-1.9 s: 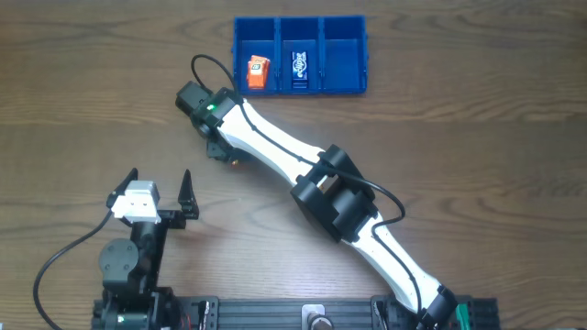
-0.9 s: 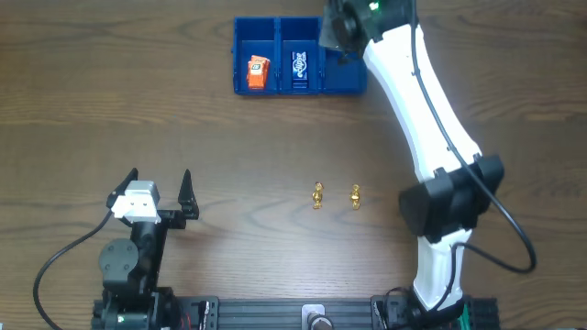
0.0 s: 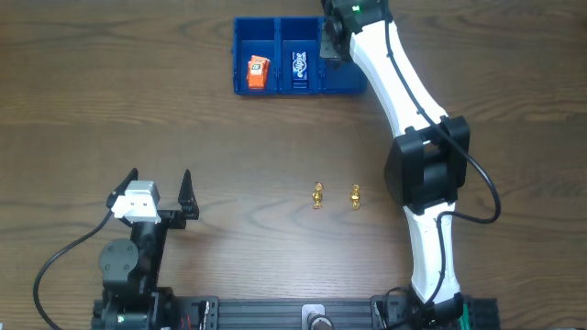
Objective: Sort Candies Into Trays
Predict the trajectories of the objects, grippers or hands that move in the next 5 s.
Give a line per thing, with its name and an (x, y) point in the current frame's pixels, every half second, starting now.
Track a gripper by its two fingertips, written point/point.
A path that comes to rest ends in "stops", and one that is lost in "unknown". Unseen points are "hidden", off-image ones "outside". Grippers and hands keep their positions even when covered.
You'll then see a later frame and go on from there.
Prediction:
robot's right gripper: (343, 48)/(351, 48) (333, 57)/(352, 58) (290, 125)/(311, 120) (289, 186)/(310, 181) (304, 195)/(325, 193) (308, 194)/(328, 193) (310, 195)/(330, 194) (311, 194)/(328, 194) (316, 194)/(321, 194) (334, 119)/(339, 120) (348, 42)/(353, 42)

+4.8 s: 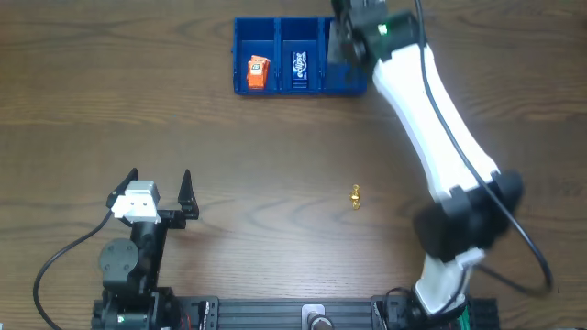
robot's right gripper: (351, 39)/(357, 39) (341, 47)/(352, 47) (335, 53)/(356, 52) (332, 132)/(357, 128) (342, 185)/(364, 185) (345, 195)/(365, 195) (345, 194)/(362, 193) (348, 193)/(363, 194) (352, 194)/(359, 194) (347, 188)/(353, 187) (353, 21)/(360, 21)

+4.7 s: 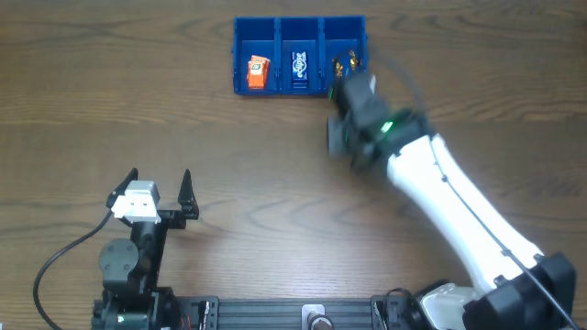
robot's right gripper: (343, 128)/(349, 127) (351, 20)/(357, 21) (345, 37)/(355, 37) (334, 36)/(359, 35) (377, 42)/(427, 38) (411, 155)/(465, 158) (409, 160)/(459, 160) (412, 165)/(460, 168) stops

